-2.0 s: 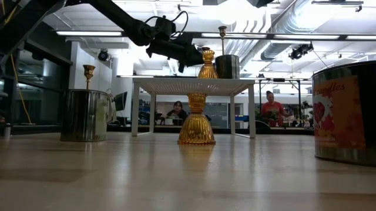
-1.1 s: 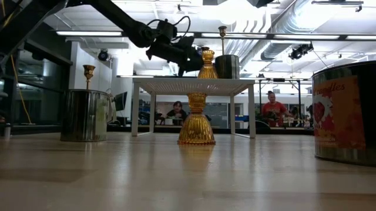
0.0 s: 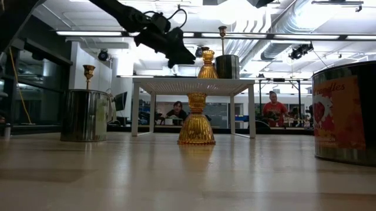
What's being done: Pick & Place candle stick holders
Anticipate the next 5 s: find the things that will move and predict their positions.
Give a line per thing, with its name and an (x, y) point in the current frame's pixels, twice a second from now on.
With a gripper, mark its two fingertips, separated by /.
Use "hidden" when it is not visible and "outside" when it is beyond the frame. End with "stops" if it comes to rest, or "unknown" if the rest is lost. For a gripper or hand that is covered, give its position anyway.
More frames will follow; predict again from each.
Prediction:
robot's left gripper: (194, 63)/(195, 59) (175, 54)/(176, 50) (158, 45)/(159, 40) (155, 30)/(157, 23) (156, 23)/(159, 17) (150, 28)/(153, 22) (147, 30)/(148, 23) stops
robot's right gripper: outside/(256, 9) outside/(255, 9) outside/(272, 7) (290, 15)/(294, 31) (321, 19)/(315, 40) (354, 15)/(335, 42) outside/(371, 53) outside/(368, 52) outside/(338, 46) outside/(334, 62) outside/(345, 83)

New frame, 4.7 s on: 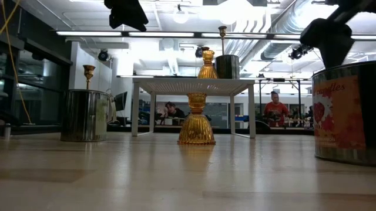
metal candle tin with orange label: (351, 113) (353, 113) (355, 113) (350, 105) (329, 69) (309, 33) (274, 18) (244, 16) (236, 17) (228, 15) (223, 12)
robot's left gripper: (146, 31)/(147, 24) (146, 31)/(147, 24) (146, 31)/(147, 24) (146, 31)/(147, 24) (146, 31)/(147, 24) (148, 30)/(148, 25) (160, 15)/(160, 9) (192, 13)/(192, 4) (217, 21)/outside (221, 21)/outside (223, 16)/outside
robot's right gripper: outside/(333, 71) outside/(335, 85) outside/(333, 101) outside/(331, 109) outside/(336, 98) (343, 0)/(293, 35) outside/(259, 19) outside/(238, 14) outside/(235, 17) outside/(222, 12) outside/(217, 13)

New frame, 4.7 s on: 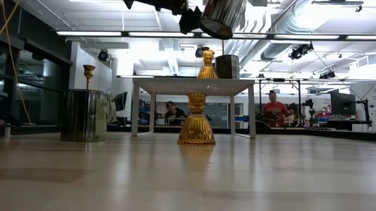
metal candle tin with orange label: (224, 13) (223, 11) (221, 10) (220, 10) (220, 11) (219, 11) (219, 17) (199, 12) (186, 26) (173, 40) (169, 51)
robot's left gripper: (222, 19)/outside (224, 13)/outside (225, 11)/outside (225, 11)/outside (224, 14)/outside (223, 15)/outside (222, 20)/outside (199, 15)/outside (176, 22)/(185, 14) (171, 38)/(177, 30) (169, 52)/(171, 42)
robot's right gripper: outside/(219, 13) outside/(216, 12) outside/(215, 12) outside/(214, 15) outside/(212, 15) outside/(211, 14) outside/(208, 10) outside outside outside outside/(271, 5)

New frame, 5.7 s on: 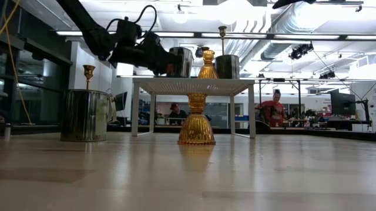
metal candle tin with orange label: (179, 63) (182, 66) (185, 67) (188, 68) (191, 69) stops
robot's left gripper: (182, 66)/(182, 59) (184, 72)/(185, 66) (188, 69)/(190, 64) (192, 71)/(194, 65) (192, 74)/(197, 69) (191, 75)/(197, 70) (191, 72)/(197, 66) (196, 59)/(200, 52) (196, 48)/(199, 38) (181, 47)/(182, 41) (173, 62)/(173, 61)

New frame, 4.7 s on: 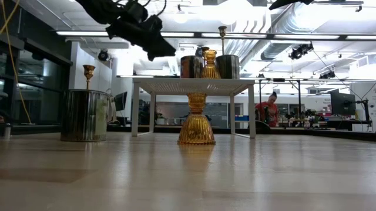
robot's left gripper: (175, 55)/(175, 51) (174, 64)/(174, 64) (175, 70)/(175, 70) (180, 72)/(180, 72) (184, 69)/(184, 69) (186, 67)/(186, 67) (187, 66)/(187, 66) (186, 68)/(186, 68) (178, 59)/(178, 59) (153, 48)/(153, 48) (125, 47)/(125, 47)

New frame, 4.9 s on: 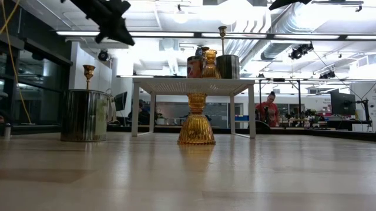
slender brass candlestick holder: (87, 102) (87, 102) (87, 102) (87, 102) (87, 102) (87, 102) (87, 102) (86, 102) (90, 98) (112, 67) (134, 49)
robot's left gripper: (134, 44)/(134, 44) (113, 55)/(114, 54) (100, 57)/(110, 53) (92, 64)/(104, 63) (86, 71)/(98, 70) (82, 70)/(93, 70) (84, 73)/(95, 73) (82, 73)/(90, 73) (83, 72)/(91, 71) (103, 40)/(111, 37) (121, 24)/(127, 20)
robot's right gripper: outside/(267, 10) outside/(273, 15) stops

